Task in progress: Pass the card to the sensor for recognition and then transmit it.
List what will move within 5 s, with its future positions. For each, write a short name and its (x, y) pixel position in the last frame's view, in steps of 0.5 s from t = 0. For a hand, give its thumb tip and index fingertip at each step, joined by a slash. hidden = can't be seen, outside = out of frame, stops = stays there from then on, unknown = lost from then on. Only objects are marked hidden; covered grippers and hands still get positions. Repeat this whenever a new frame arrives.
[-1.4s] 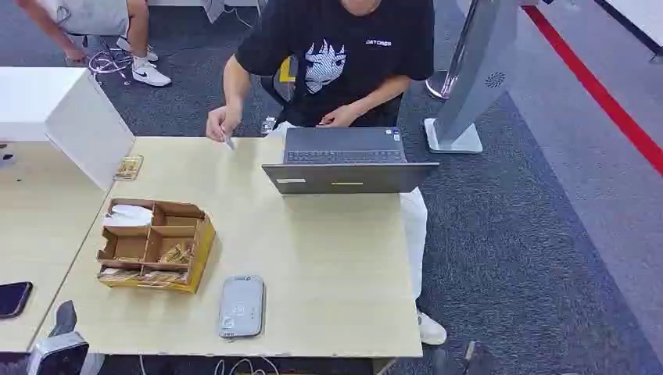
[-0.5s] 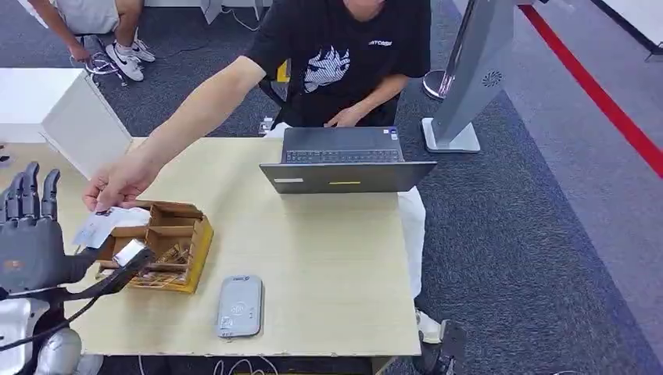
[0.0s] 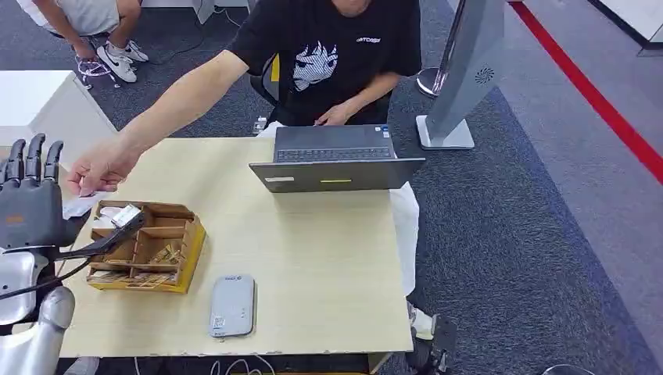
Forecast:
white card: (83, 205) (111, 218) (140, 230) (180, 251) (199, 275) (200, 298) (184, 297) (141, 261) (99, 225) (78, 205) (71, 197)
left robot hand: (86, 210)/(58, 142) (111, 219)/(98, 175) (135, 228)/(137, 208) (174, 248)/(182, 236) (193, 273)/(201, 259) (194, 295)/(200, 282) (178, 294)/(183, 281) (136, 258)/(141, 244) (94, 223)/(100, 208) (74, 205)/(77, 189) (68, 201)/(68, 180)
human hand on the left: (85, 194)/(74, 190) (172, 158)/(164, 161) (259, 122)/(254, 132) (308, 99)/(304, 108) (317, 95)/(314, 102) (318, 99)/(315, 106) (313, 101)/(309, 108) (299, 101)/(295, 109) (285, 101)/(281, 110) (275, 103)/(271, 113) (267, 108)/(264, 118)
human hand on the right: (318, 119)/(314, 126) (314, 116)/(310, 124) (310, 113)/(306, 121) (316, 101)/(314, 109) (321, 96)/(320, 103) (322, 99)/(319, 106) (308, 98)/(302, 106) (269, 91)/(260, 103) (230, 84)/(218, 99) (187, 97)/(171, 112) (140, 124)/(120, 138)

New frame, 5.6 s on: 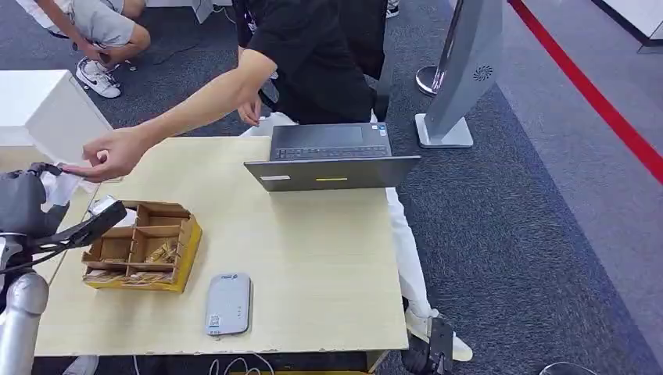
white card: (62, 186) (193, 166) (227, 152) (230, 154) stops
left robot hand: (62, 195)/(57, 170) (79, 212)/(42, 145) (135, 241)/(125, 178) (184, 288)/(186, 229) (171, 307)/(181, 250) (136, 298)/(144, 239) (138, 298)/(148, 241) (145, 299)/(150, 241) (142, 296)/(140, 237) (141, 295)/(136, 236) (135, 291)/(132, 247)
human hand on the left: (258, 114)/(255, 124) (257, 107)/(251, 115) (269, 105)/(262, 115) (280, 110)/(276, 119) (296, 111)/(293, 121) (300, 111)/(299, 121) stops
human hand on the right: (85, 156)/(60, 168) (200, 138)/(194, 154) (234, 133)/(227, 142) (238, 138)/(231, 146) (246, 143)/(234, 148) outside outside outside outside outside outside

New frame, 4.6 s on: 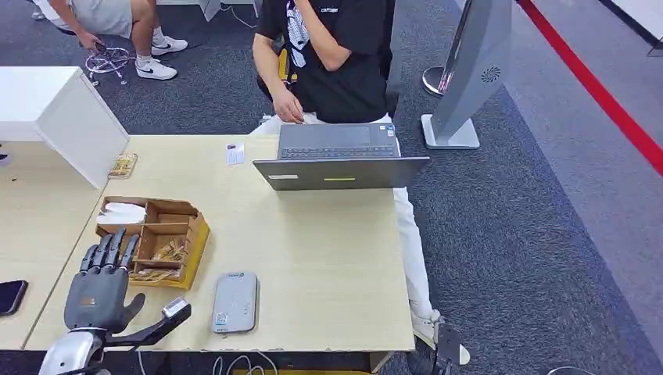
yellow cardboard organizer box: (150, 243) (149, 243) (149, 243) (148, 243) (148, 243) (148, 243) (148, 243) (137, 246) (129, 249) stops
left robot hand: (141, 295)/(136, 236) (133, 290)/(131, 250) (125, 285)/(125, 263) (119, 282)/(121, 272) (114, 282)/(116, 271) (111, 281)/(111, 267) (112, 282)/(102, 253) (117, 289)/(104, 241) (123, 290)/(111, 239) (128, 281)/(122, 247) (134, 273)/(133, 256)
human hand on the left: (300, 111)/(299, 121) (300, 111)/(299, 121) (300, 111)/(299, 121) (298, 110)/(298, 120) (284, 109)/(284, 118) (246, 125)/(237, 133) (198, 187)/(175, 195) (176, 205)/(152, 211) (166, 208)/(144, 214) stops
human hand on the right: outside outside outside outside (269, 23)/(259, 29) (314, 105)/(310, 119) (333, 114)/(328, 123) stops

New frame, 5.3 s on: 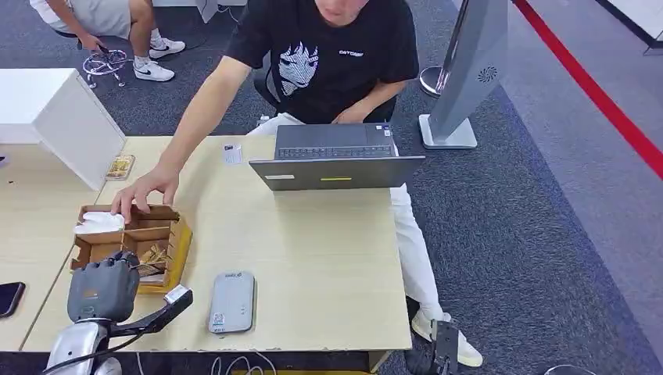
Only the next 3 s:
yellow cardboard organizer box: (132, 250) (135, 244) (139, 239) (141, 236) (144, 234) stops
small yellow packet: hidden hidden hidden hidden (91, 178) (107, 159) (117, 148)
left robot hand: (135, 271)/(135, 258) (113, 245)/(114, 232) (96, 222)/(96, 209) (85, 204)/(83, 190) (79, 202)/(67, 179) (84, 225)/(46, 177) (86, 238)/(34, 176)
human hand on the left: (168, 204)/(147, 212) (171, 199)/(152, 207) (158, 193)/(140, 199) (119, 187)/(103, 189) (103, 177)/(86, 176) (120, 162)/(99, 160) (131, 152)/(107, 150)

